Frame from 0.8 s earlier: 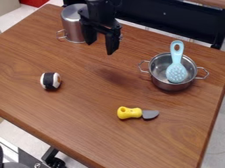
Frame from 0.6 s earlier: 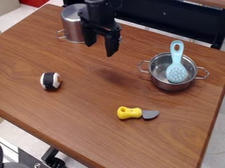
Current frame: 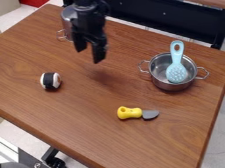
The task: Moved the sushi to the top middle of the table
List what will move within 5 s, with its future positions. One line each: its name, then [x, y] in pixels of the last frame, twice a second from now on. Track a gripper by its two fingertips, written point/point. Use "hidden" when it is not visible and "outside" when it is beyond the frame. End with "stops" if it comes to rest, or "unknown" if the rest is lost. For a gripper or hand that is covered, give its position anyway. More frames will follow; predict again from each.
black and white sushi roll: [51, 81] [51, 81] [51, 81] [51, 81] [51, 80] [52, 80] [63, 71] [78, 60] [104, 54] [118, 50] [119, 51]
black robot gripper: [80, 51]/[97, 62] [58, 52]/[69, 67] [53, 64]/[58, 81] [51, 69]/[54, 86] [50, 73]/[53, 89] [50, 76]/[55, 90] [60, 70]/[68, 81] [72, 61]/[85, 69] [97, 57]/[111, 62] [110, 53]/[125, 57] [109, 52]/[128, 57]

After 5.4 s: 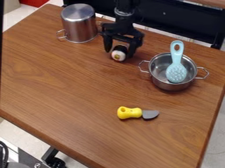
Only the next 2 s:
black robot gripper: [107, 52]/[130, 58] [106, 53]/[128, 59] [104, 49]/[128, 53] [104, 48]/[129, 52] [105, 59]/[130, 66]

